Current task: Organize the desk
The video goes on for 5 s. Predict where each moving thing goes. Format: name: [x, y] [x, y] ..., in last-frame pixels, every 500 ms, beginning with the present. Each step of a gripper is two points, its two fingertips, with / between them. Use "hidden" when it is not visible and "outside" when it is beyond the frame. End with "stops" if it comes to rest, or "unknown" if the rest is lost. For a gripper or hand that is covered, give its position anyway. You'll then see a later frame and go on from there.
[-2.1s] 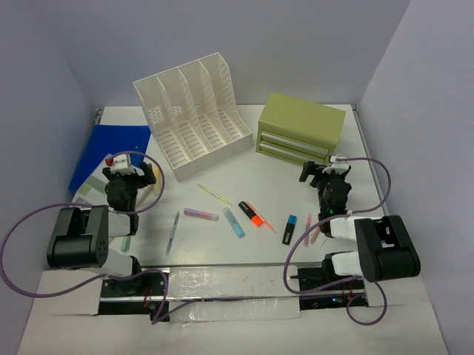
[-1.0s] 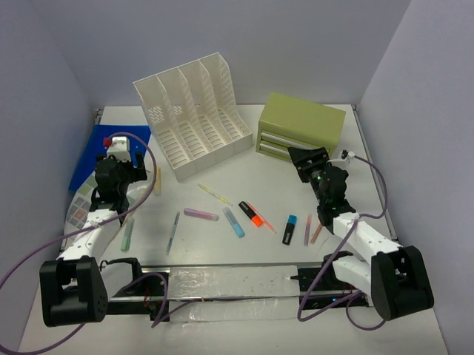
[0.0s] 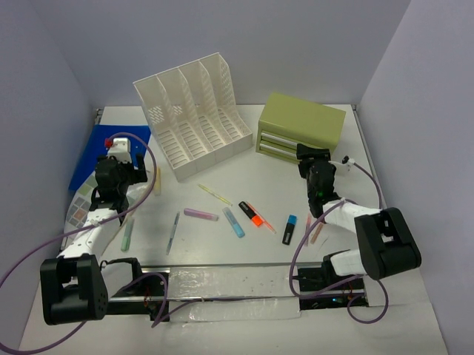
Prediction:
green top drawer: [298, 134] [298, 134] [298, 134] [298, 134] [298, 134] [298, 134] [298, 135] [296, 140] [294, 146] [293, 149] [293, 149]
robot's left gripper: [119, 165]/[142, 164] [120, 166]/[143, 166] [123, 166]/[146, 166] [123, 165]/[146, 165] [122, 164]/[145, 164] [122, 165]/[145, 165] [122, 165]/[145, 165] [122, 165]/[145, 165] [122, 164]/[144, 165] [126, 166]/[148, 168] [124, 176]/[145, 182]
robot's right gripper: [300, 144]/[302, 155] [301, 142]/[302, 151] [302, 141]/[303, 149] [303, 141]/[303, 149] [304, 141]/[304, 148] [304, 143]/[304, 146] [304, 143]/[304, 146] [301, 152]/[301, 155] [295, 162]/[295, 164] [293, 160]/[294, 172] [245, 158]/[259, 160]

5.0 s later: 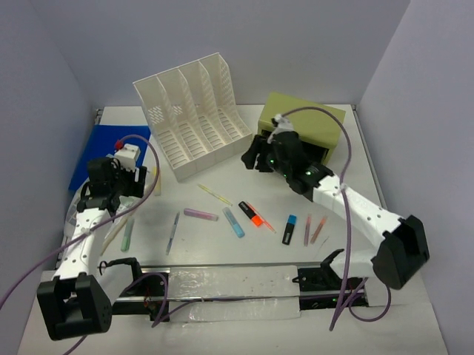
thin orange pen: [261, 217] [261, 217] [261, 217] [260, 217] hidden hidden hidden hidden hidden [284, 154] [284, 154]
thin blue-grey pen: [173, 233] [173, 233] [173, 233] [173, 233] [173, 233] [173, 233] [173, 233] [173, 233] [167, 232] [162, 231] [162, 200]
robot's left gripper: [123, 177]/[144, 183] [121, 193]/[142, 198] [121, 194]/[142, 199] [121, 193]/[142, 198] [122, 196]/[142, 201] [129, 187]/[148, 194] [142, 192]/[161, 202] [159, 206]/[173, 220] [164, 220]/[175, 232] [167, 226]/[167, 226] [169, 195]/[169, 195]
robot's right gripper: [243, 158]/[257, 159] [263, 209]/[275, 206] [263, 225]/[273, 221] [262, 221]/[263, 221] [257, 181]/[258, 181] [278, 143]/[279, 142] [288, 144]/[293, 136] [280, 143]/[291, 136] [284, 165]/[296, 164] [282, 169]/[295, 167] [251, 173]/[277, 166]

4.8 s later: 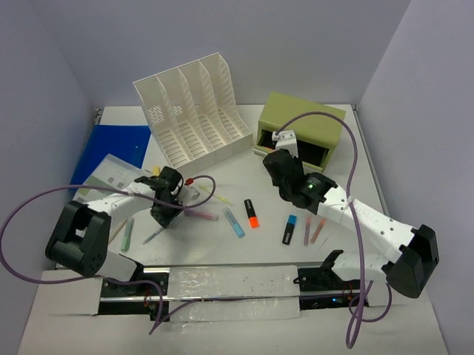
thin blue-grey pen: [161, 231] [164, 165] [182, 163] [182, 163] [178, 163] [187, 158] [207, 149] hidden hidden hidden [293, 146]
robot's left gripper: [166, 225]/[166, 225] [172, 162]/[172, 162] [184, 161]/[184, 161] [184, 161]/[184, 161] [180, 158]/[180, 158] [179, 158]/[179, 158] [178, 160]/[180, 161] [165, 166]/[182, 179] [163, 174]/[180, 187] [163, 175]/[180, 188] [158, 188]/[175, 201]
robot's right gripper: [279, 170]/[292, 168] [209, 183]/[231, 169] [168, 182]/[178, 173] [170, 175]/[178, 170] [182, 174]/[196, 167] [174, 171]/[188, 163] [184, 159]/[184, 158] [259, 132]/[261, 131] [299, 146]/[302, 144] [299, 152]/[308, 145] [301, 171]/[315, 173]

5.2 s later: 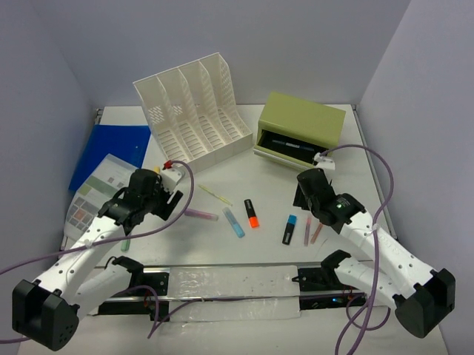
slim pink pen: [307, 230] [307, 230] [307, 230] [307, 230] [305, 229] [296, 227] [292, 227] [285, 225] hidden [291, 141] [295, 149]
robot's left gripper: [155, 193]/[172, 206] [148, 194]/[166, 206] [142, 195]/[162, 206] stops
robot's right gripper: [298, 196]/[311, 199] [302, 212]/[312, 216] [304, 211]/[314, 216] [306, 218]/[315, 225] [301, 219]/[309, 225] [299, 219]/[300, 220] [293, 219]/[295, 220] [280, 213]/[282, 214] [256, 156]/[258, 155] [286, 130]/[287, 129] [283, 143]/[291, 134]

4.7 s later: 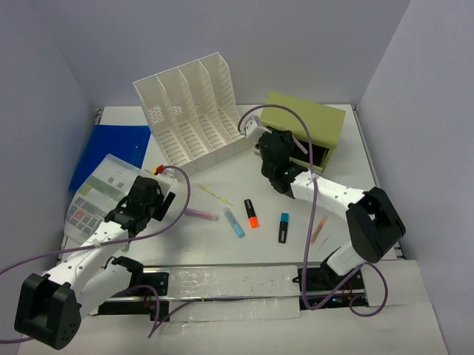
slim pink pen: [296, 142] [295, 155] hidden hidden [293, 158] [293, 158] [293, 158] [293, 158] [293, 158] hidden hidden
slim peach pen: [318, 230] [318, 230] [318, 230] [318, 230] [316, 228] [303, 222] [290, 229] [277, 235] [267, 184] [277, 149] [285, 135]
robot's right gripper: [287, 133]/[288, 132] [283, 143]/[293, 133] [287, 174]/[305, 178] [307, 213]/[324, 228] [312, 218]/[322, 227] [308, 216]/[309, 217] [304, 224]/[305, 224] [278, 227]/[278, 227] [257, 179]/[258, 179] [278, 124]/[279, 124] [275, 132]/[278, 129]

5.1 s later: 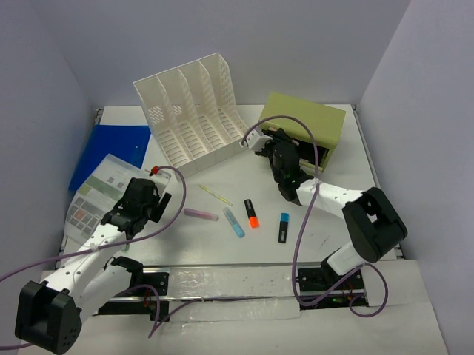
slim peach pen: [285, 136] hidden hidden [267, 134] hidden hidden hidden [278, 146] stops
robot's left gripper: [133, 198]/[154, 207] [133, 197]/[154, 207] [131, 197]/[153, 207] [131, 197]/[153, 207] [131, 197]/[152, 207] [131, 198]/[153, 207] [131, 198]/[153, 207] [128, 198]/[151, 207] [109, 194]/[133, 197] [111, 195]/[135, 199] [113, 196]/[136, 199]
robot's right gripper: [275, 134]/[280, 129] [268, 131]/[282, 119] [236, 118]/[249, 111] [257, 127]/[272, 119] [266, 127]/[281, 119] [263, 130]/[278, 121] [268, 131]/[281, 122] [230, 142]/[247, 130] [207, 192]/[217, 181] [215, 197]/[216, 196] [220, 182]/[221, 182]

